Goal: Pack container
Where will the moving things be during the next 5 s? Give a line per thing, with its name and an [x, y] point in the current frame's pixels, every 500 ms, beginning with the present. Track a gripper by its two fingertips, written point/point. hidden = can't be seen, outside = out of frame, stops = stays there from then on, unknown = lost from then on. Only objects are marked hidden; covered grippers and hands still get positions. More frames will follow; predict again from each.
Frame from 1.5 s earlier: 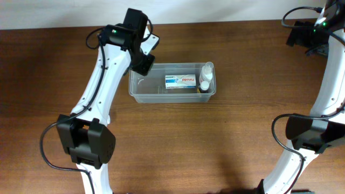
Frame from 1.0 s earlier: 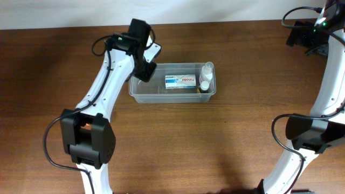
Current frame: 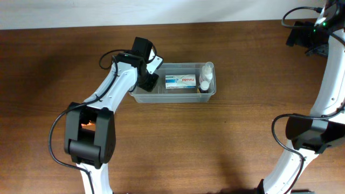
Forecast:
robot's left gripper: [145, 81]/[153, 85] [146, 84]/[154, 88] [144, 81]/[152, 85] [140, 80]/[155, 87] [139, 80]/[155, 87] [122, 66]/[145, 74] [70, 91]/[101, 89] [74, 113]/[100, 102] [74, 118]/[94, 102] [83, 124]/[100, 107] [84, 125]/[101, 106]

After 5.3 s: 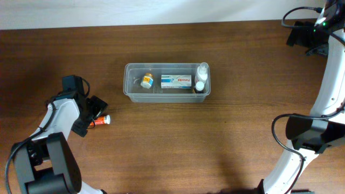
orange tube with white cap: [91, 121] [91, 121] [91, 126] [89, 126] [88, 123] [85, 107] [86, 94] [101, 69] hidden hidden hidden
robot's left gripper: [86, 130]/[102, 110] [89, 129]/[100, 114] [92, 131]/[99, 121] [94, 135]/[100, 130] [87, 130]/[92, 126] [82, 112]/[88, 109] [86, 101]/[91, 99] [93, 75]/[99, 74] [137, 62]/[143, 65] [151, 71]/[155, 76] [154, 75]/[154, 81]

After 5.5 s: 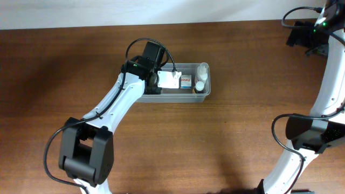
robot's left gripper: [157, 77]/[157, 83] [159, 72]/[158, 89] [147, 53]/[159, 77] [118, 67]/[146, 84] [115, 105]/[141, 120] [102, 112]/[130, 122] [100, 119]/[128, 126] [97, 118]/[126, 124] [91, 120]/[121, 124] stops

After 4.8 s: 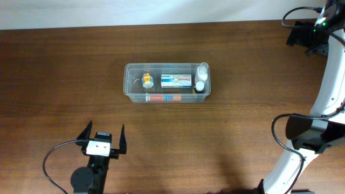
robot's right gripper: [291, 43]/[322, 53] [291, 43]/[322, 53] [281, 34]/[315, 42] outside [279, 40]/[318, 43] [253, 90]/[286, 87] [246, 109]/[276, 105] [239, 115]/[266, 111] [236, 119]/[263, 116] stops

